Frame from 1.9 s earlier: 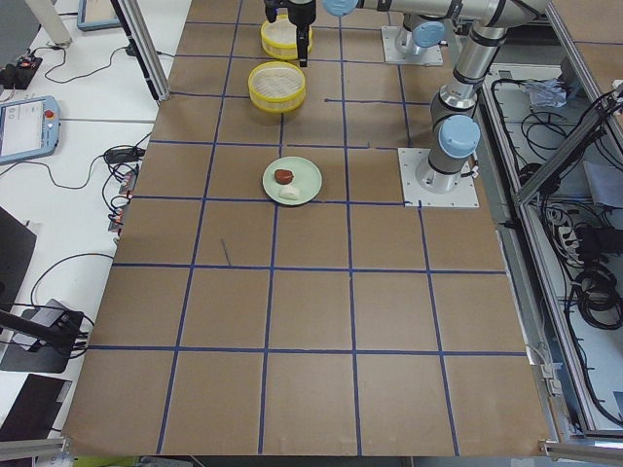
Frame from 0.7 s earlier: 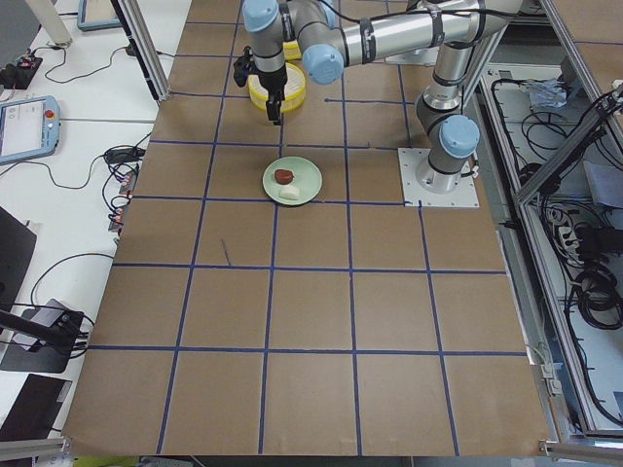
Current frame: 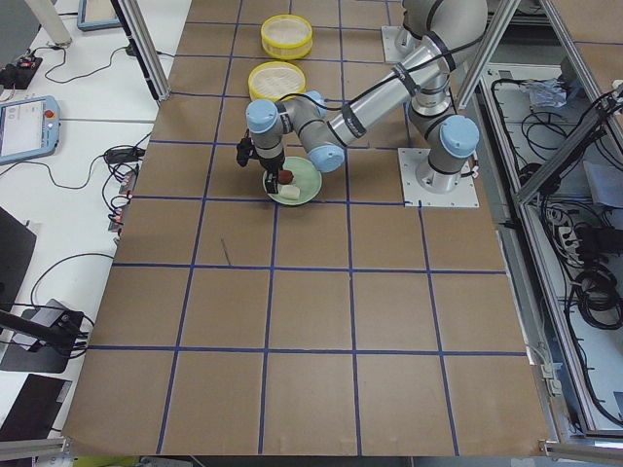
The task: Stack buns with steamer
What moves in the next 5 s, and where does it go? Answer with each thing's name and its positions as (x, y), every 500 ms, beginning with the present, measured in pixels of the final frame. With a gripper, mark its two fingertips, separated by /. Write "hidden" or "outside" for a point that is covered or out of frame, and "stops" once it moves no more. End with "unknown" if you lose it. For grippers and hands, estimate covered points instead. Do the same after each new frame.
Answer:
white bun: (289, 193) (289, 193) (289, 193) (287, 189) (280, 177) (280, 145) (280, 110) (280, 75) (284, 73) (287, 74) (288, 76)
robot's left gripper: (277, 193)/(281, 171) (284, 196)/(287, 177) (289, 198)/(291, 184) (290, 196)/(291, 188) (281, 180)/(282, 178) (273, 108)/(272, 106) (278, 70)/(277, 68) (281, 73)/(280, 70) (283, 78)/(280, 64) (281, 75)/(279, 59) (272, 81)/(271, 63)
robot's right gripper: outside outside outside outside outside outside outside (287, 6)/outside (288, 11)/(289, 1) (287, 17)/(289, 8) (289, 25)/(290, 16)

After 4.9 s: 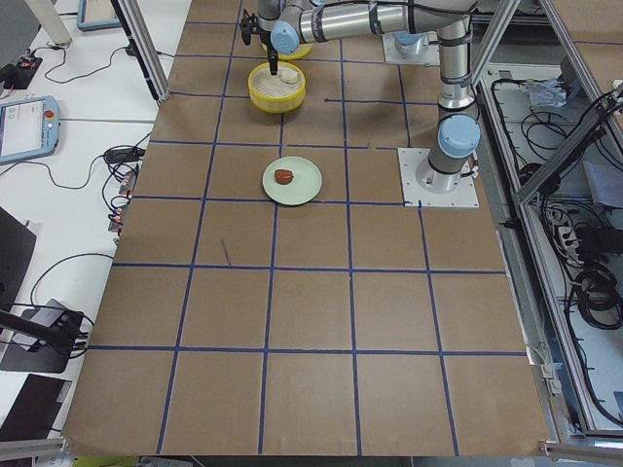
brown bun: (283, 176) (283, 176) (283, 176) (283, 176) (283, 176) (283, 176) (282, 169) (275, 145) (272, 127) (272, 119) (272, 111)
yellow steamer tier: (286, 36) (286, 31) (286, 26) (285, 23) (278, 26) (274, 36) (274, 54) (275, 65) (275, 72) stops
robot's left gripper: (274, 76)/(273, 58) (266, 106)/(267, 87) (268, 142)/(271, 123) (269, 161)/(272, 141) (278, 180)/(280, 161) (285, 184)/(287, 167) (285, 177)/(285, 173) (278, 149)/(279, 146) (275, 120)/(275, 118) (275, 116)/(275, 114) (274, 114)/(274, 112)
robot's right gripper: (288, 24)/(290, 15) (291, 26)/(291, 21) (290, 22)/(290, 21) (288, 6)/(288, 5) (282, 8)/(283, 7) (283, 22)/(283, 21) (284, 40)/(285, 39) (288, 48)/(288, 47) (286, 53)/(287, 52) stops

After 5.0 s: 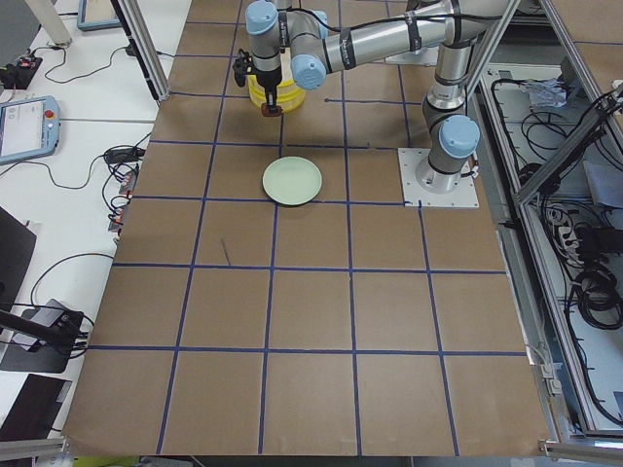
brown bun: (272, 110) (272, 108) (272, 106) (273, 90) (275, 70) (277, 57) (278, 57) (274, 54) (270, 51) (276, 59) (282, 67)
robot's left gripper: (274, 113)/(274, 112) (274, 110)/(274, 108) (274, 110)/(274, 108) (274, 109)/(274, 107) (273, 82)/(273, 80) (283, 56)/(282, 54) (281, 64)/(281, 62) (278, 69)/(276, 56) (277, 68)/(274, 51) stops
robot's right gripper: (284, 54)/(284, 53) (283, 55)/(284, 53) (284, 56)/(285, 55) (284, 57)/(285, 53) (287, 32)/(292, 20) outside outside stops

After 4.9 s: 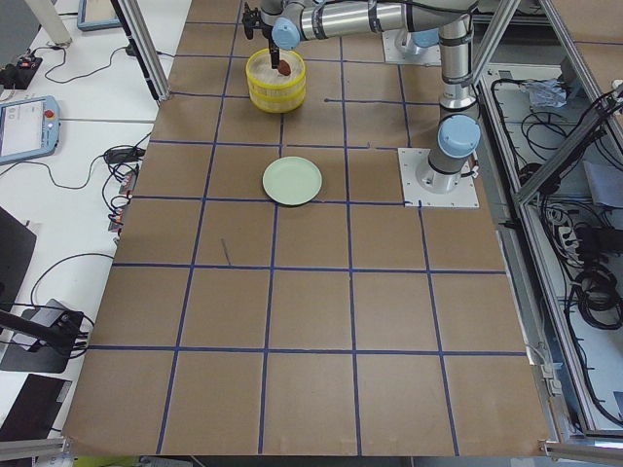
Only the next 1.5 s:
robot's left gripper: (275, 68)/(273, 50) (275, 72)/(273, 52) (295, 70)/(293, 51) (307, 67)/(306, 48)

